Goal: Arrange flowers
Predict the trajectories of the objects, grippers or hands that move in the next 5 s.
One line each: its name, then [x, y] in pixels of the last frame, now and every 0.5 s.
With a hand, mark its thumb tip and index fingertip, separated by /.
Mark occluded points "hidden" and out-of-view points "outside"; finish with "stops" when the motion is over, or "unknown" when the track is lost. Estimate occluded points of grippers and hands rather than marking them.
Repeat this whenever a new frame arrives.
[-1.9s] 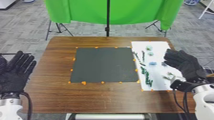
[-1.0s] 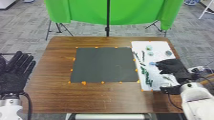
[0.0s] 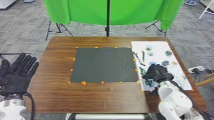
green leafy sprig: [146, 77] [139, 72] [121, 64] [94, 70] [89, 70] [89, 71] [89, 72] [88, 72] stops
left black-gloved robot hand: [5, 60]/[23, 54] [3, 62]/[21, 56] [3, 65]/[21, 58] [8, 63]/[24, 56] [10, 61]/[27, 55] [11, 61]/[28, 55] [10, 62]/[27, 56] [11, 61]/[28, 56] [9, 64]/[26, 57] [5, 65]/[22, 58] [5, 66]/[22, 59]
right black-gloved robot hand: [142, 77]/[146, 74] [136, 71]/[140, 69] [118, 62]/[120, 62] [93, 68]/[95, 65] [87, 68]/[90, 66] [90, 70]/[93, 65] [93, 72]/[98, 67] [88, 75]/[94, 67] [96, 64]/[103, 59] [140, 62]/[146, 58] [175, 75]/[182, 72]

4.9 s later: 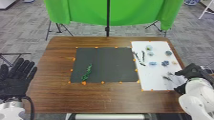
thin branching twig with buds: [175, 80] [176, 80] [150, 77] [124, 74] [102, 72] stops
left black-gloved robot hand: [4, 65]/[21, 59] [6, 66]/[22, 60] [9, 65]/[26, 59] [13, 64]/[29, 58] [18, 61]/[34, 56] [20, 59]/[35, 54] [15, 62]/[31, 56] [14, 64]/[30, 58] [14, 65]/[30, 60] stops
right black-gloved robot hand: [175, 74]/[183, 71] [176, 79]/[180, 76] [149, 76]/[153, 72] [123, 73]/[126, 68] [100, 71]/[104, 66] [100, 71]/[104, 67] [107, 68]/[111, 65] [106, 75]/[111, 71] [105, 81]/[109, 77] [125, 63]/[130, 60] [135, 56]/[138, 55]

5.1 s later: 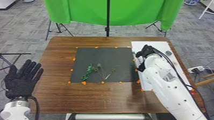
dark green forked stem: [140, 58] [139, 59] [131, 64] [124, 71] [123, 72] stops
light blue flower: hidden hidden hidden [152, 63] hidden hidden [152, 63] hidden hidden [76, 75] [75, 76]
left black-gloved robot hand: [13, 66]/[29, 61] [15, 67]/[30, 61] [16, 67]/[31, 62] [16, 68]/[32, 62] [17, 68]/[32, 63] [17, 69]/[32, 63] [17, 69]/[32, 64] [19, 70]/[34, 64] [19, 67]/[35, 62] [20, 65]/[36, 60] [20, 66]/[35, 61]
right black-gloved robot hand: [136, 56]/[139, 54] [134, 60]/[137, 57] [128, 67]/[130, 63] [123, 74]/[125, 70] [128, 68]/[131, 65] [137, 63]/[140, 58] [150, 64]/[151, 59] [144, 67]/[143, 63] [113, 69]/[111, 63] [82, 71]/[80, 64] [82, 70]/[77, 63]

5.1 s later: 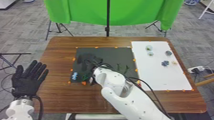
dark blue flower: [165, 63] hidden [165, 63] [153, 60] [140, 57] [121, 58] [97, 63] [92, 65] stops
left black-gloved robot hand: [20, 66]/[35, 61] [18, 69]/[33, 64] [17, 70]/[32, 64] [17, 70]/[33, 64] [18, 70]/[33, 64] [20, 68]/[35, 63] [22, 66]/[37, 61] [22, 66]/[37, 61] [22, 67]/[37, 62] [19, 68]/[34, 63] [16, 69]/[31, 63]
right black-gloved robot hand: [83, 69]/[78, 62] [135, 52]/[135, 44] [166, 67]/[167, 59] [153, 62]/[154, 57] [140, 58]/[142, 54] [121, 59]/[122, 56] [98, 65]/[98, 60] [93, 68]/[91, 61] [93, 61]/[90, 52] [140, 54]/[142, 44] [172, 63]/[175, 54]

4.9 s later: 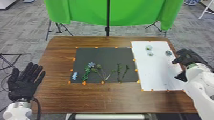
small peach flower: [174, 63] hidden hidden hidden hidden [166, 55] [124, 59] [99, 67] [98, 72] [99, 73] [99, 73]
left black-gloved robot hand: [15, 69]/[31, 63] [17, 68]/[32, 63] [18, 69]/[33, 63] [19, 69]/[34, 64] [18, 67]/[34, 61] [17, 63]/[33, 57] [14, 62]/[30, 57] [14, 62]/[30, 57] [15, 62]/[31, 56] [15, 62]/[31, 56] [13, 62]/[29, 56]
right black-gloved robot hand: [173, 62]/[176, 53] [171, 65]/[170, 60] [173, 63]/[173, 59] [175, 62]/[175, 58] [172, 59]/[172, 56] [167, 56]/[166, 53] [127, 60]/[124, 57] [102, 68]/[99, 64] [100, 72]/[97, 69] [102, 73]/[98, 67] [115, 63]/[113, 54]

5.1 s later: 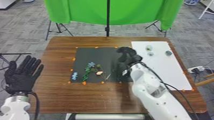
small pale teal flower: [150, 54] hidden hidden hidden [116, 62] [108, 66] [108, 69] [109, 71] stops
left black-gloved robot hand: [13, 62]/[29, 56] [14, 62]/[29, 57] [16, 63]/[32, 58] [17, 63]/[33, 58] [16, 64]/[32, 58] [16, 63]/[32, 58] [16, 64]/[32, 58] [16, 64]/[32, 58] [15, 65]/[31, 59] [15, 65]/[31, 59] [17, 65]/[33, 59]
right black-gloved robot hand: [119, 60]/[117, 51] [144, 50]/[145, 41] [149, 55]/[149, 50] [143, 59]/[142, 56] [123, 62]/[121, 59] [111, 67]/[109, 64] [113, 68]/[111, 62] [126, 60]/[127, 52] [158, 56]/[163, 48] [163, 57]/[166, 50] [168, 54]/[168, 51]

